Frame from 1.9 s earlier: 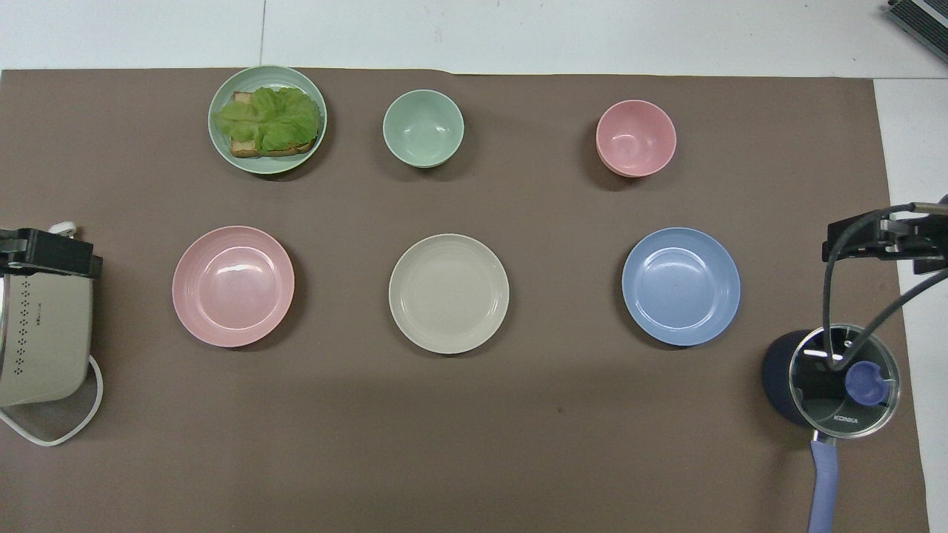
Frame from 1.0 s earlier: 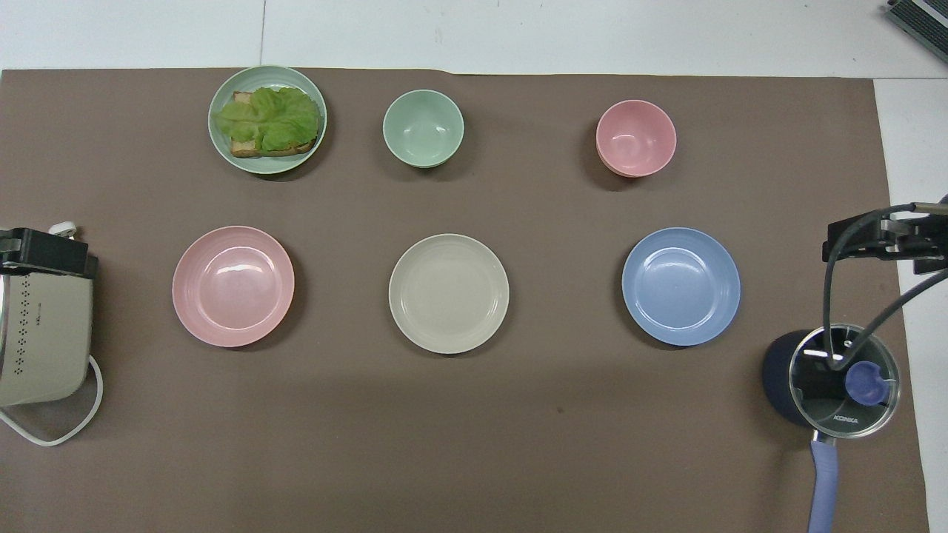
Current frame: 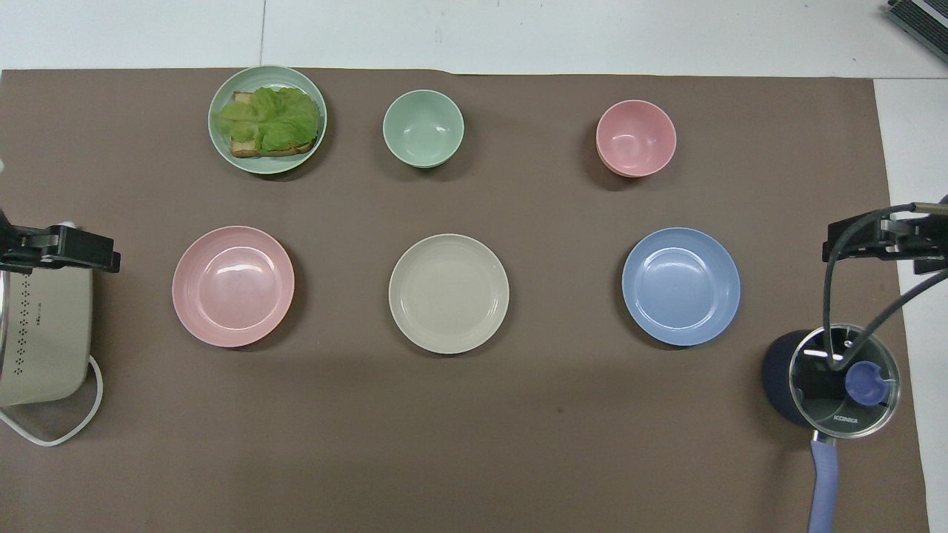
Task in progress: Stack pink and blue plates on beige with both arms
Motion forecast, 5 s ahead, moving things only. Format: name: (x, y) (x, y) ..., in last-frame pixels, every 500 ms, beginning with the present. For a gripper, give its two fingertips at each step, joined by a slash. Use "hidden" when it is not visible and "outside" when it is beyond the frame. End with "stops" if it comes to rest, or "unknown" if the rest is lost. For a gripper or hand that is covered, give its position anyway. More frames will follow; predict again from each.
pink plate: (233, 286) (233, 286) (233, 286) (233, 286) (230, 280) (222, 261) (218, 238) (338, 230) (423, 265) (437, 286) (438, 293)
robot's left gripper: (110, 262)/(28, 265) (119, 248)/(51, 258) (177, 259)/(121, 268) (198, 276)/(146, 284) (185, 280)/(170, 282) (161, 265)/(159, 266) (147, 245)/(145, 246) (267, 244)/(265, 245) (371, 279)/(368, 279) (380, 303)/(378, 303) (379, 300)/(377, 300)

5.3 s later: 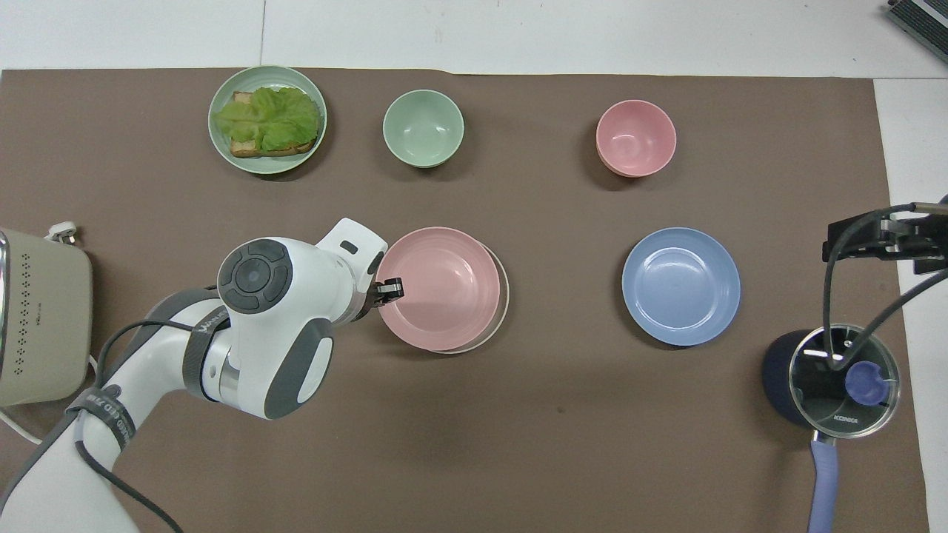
robot's left gripper: (379, 297)/(377, 297) (382, 295)/(380, 296) (395, 286)/(364, 294) (369, 259)/(314, 275) (278, 257)/(216, 271) (171, 254)/(97, 261) (121, 253)/(38, 259) (97, 262)/(9, 269) (92, 280)/outside (72, 279)/outside (72, 279)/outside
robot's right gripper: (917, 263)/(831, 252) (917, 263)/(831, 252) (917, 263)/(831, 252) (917, 263)/(831, 252) (917, 263)/(831, 252) (917, 263)/(831, 252) (908, 249)/(825, 237) (842, 242)/(772, 234) (811, 250)/(751, 244) (786, 265)/(732, 260) (778, 274)/(728, 270)

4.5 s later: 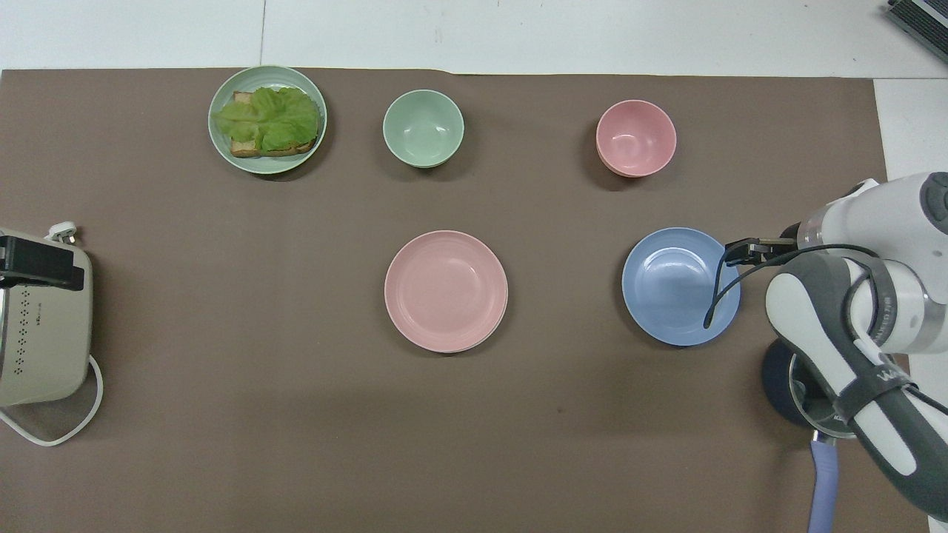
blue plate: (681, 286) (681, 286) (683, 285) (685, 284) (671, 282) (626, 285) (546, 289) (474, 285) (450, 287) (440, 298) (442, 297)
robot's right gripper: (786, 265)/(731, 260) (778, 274)/(728, 271) (758, 286)/(722, 284) (740, 284)/(732, 284) (735, 280)/(732, 280) (696, 279)/(693, 279) (611, 287)/(609, 288) (532, 278)/(529, 278) (507, 284)/(504, 284) (501, 291)/(498, 291) (506, 292)/(493, 294)

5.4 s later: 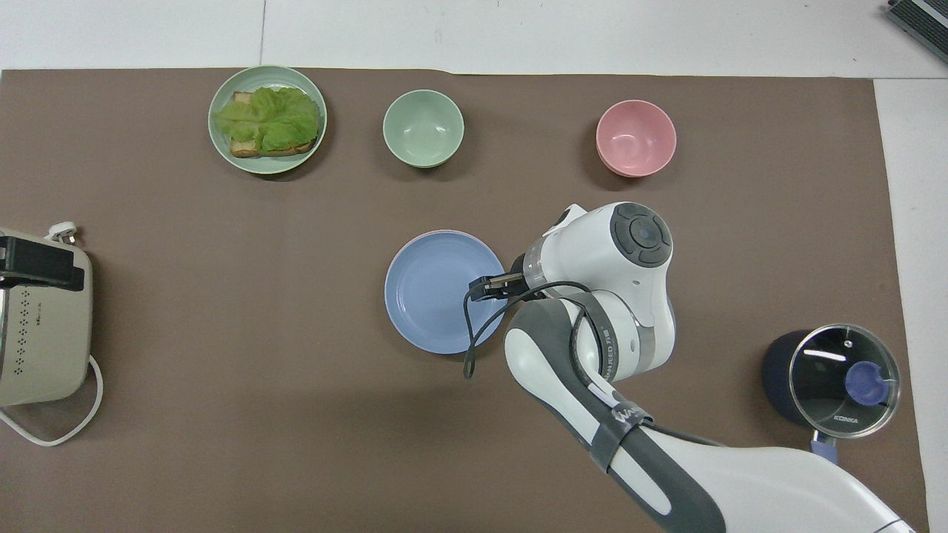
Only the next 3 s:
robot's right gripper: (522, 289)/(481, 294) (555, 262)/(504, 264) (695, 256)/(635, 253) (843, 270)/(765, 265) (889, 264)/(801, 261) stops

